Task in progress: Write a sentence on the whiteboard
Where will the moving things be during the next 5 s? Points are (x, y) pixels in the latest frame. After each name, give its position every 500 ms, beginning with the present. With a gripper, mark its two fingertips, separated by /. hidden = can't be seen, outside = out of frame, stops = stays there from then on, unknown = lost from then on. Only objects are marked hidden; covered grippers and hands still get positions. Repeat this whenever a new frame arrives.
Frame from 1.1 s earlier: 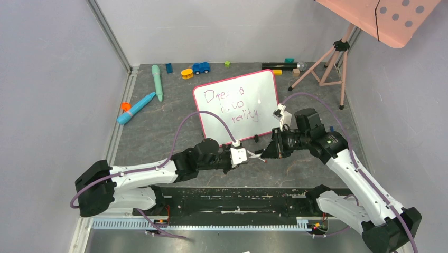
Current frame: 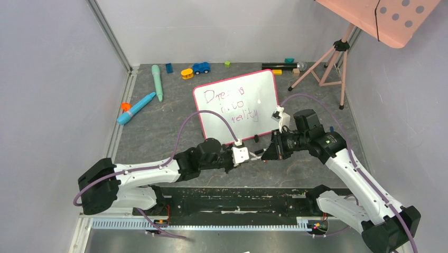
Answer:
robot's left gripper: (248, 160)/(248, 160) (248, 160)/(248, 160) (248, 160)/(248, 160) (248, 160)/(248, 160) (250, 161)/(250, 161) (251, 160)/(251, 160) (254, 159)/(254, 159) (260, 158)/(260, 158) (280, 160)/(280, 160) (283, 162)/(283, 162) (287, 161)/(287, 162)
robot's right gripper: (262, 157)/(263, 157) (262, 157)/(263, 157) (263, 157)/(264, 157) (263, 157)/(264, 157) (263, 157)/(264, 156) (263, 156)/(264, 156) (263, 156)/(264, 156) (265, 156)/(266, 155) (281, 157)/(282, 157) (285, 160)/(286, 159) (282, 154)/(283, 154)

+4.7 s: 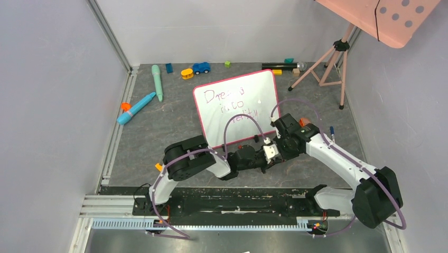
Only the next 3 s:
robot's left gripper: (282, 161)/(282, 161) (277, 154)/(279, 158) (227, 149)/(233, 154) (194, 149)/(203, 150) (178, 140)/(187, 138) (160, 132)/(170, 128) (160, 126)/(170, 124)
robot's right gripper: (285, 159)/(286, 159) (282, 153)/(283, 152) (258, 148)/(265, 147) (277, 130)/(296, 132) (295, 133)/(316, 135) (298, 134)/(318, 136) (298, 129)/(318, 130)

